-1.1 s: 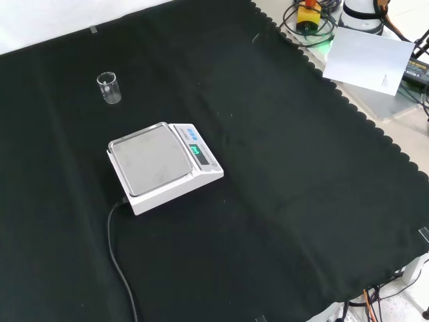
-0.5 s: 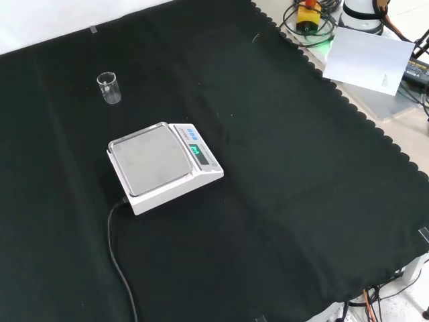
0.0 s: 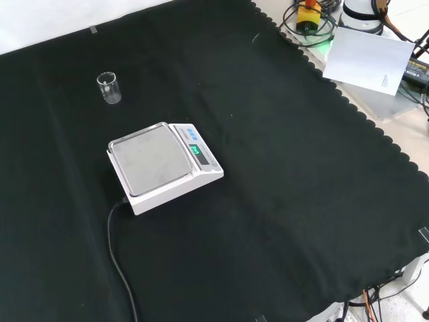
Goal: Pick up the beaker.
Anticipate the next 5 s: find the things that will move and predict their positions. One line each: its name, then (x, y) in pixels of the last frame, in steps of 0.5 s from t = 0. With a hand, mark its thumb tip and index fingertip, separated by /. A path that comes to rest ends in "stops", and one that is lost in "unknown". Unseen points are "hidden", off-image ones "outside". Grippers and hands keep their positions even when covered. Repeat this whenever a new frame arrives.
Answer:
white robot hand: outside outside (195, 23)/(157, 13) (176, 32)/(139, 23) (156, 41)/(122, 32) (142, 50)/(110, 43) (136, 59)/(105, 52) (129, 67)/(99, 59) (121, 72)/(91, 64) (113, 75)/(83, 69) (115, 80)/(89, 75)

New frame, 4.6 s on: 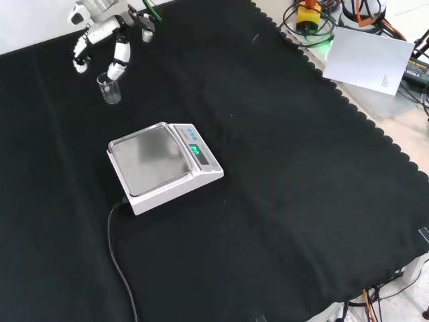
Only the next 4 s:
clear glass beaker: (109, 88) (113, 87) (116, 86) (118, 85) (114, 78) (107, 67) (100, 52) (97, 37) (118, 44)
white robot hand: (112, 76)/(81, 70) (116, 81)/(90, 76) (119, 85)/(100, 82) (121, 88)/(107, 85) (118, 82)/(104, 79) (112, 71)/(97, 68) (105, 54)/(89, 51) (104, 39)/(87, 37) (125, 46)/(109, 46)

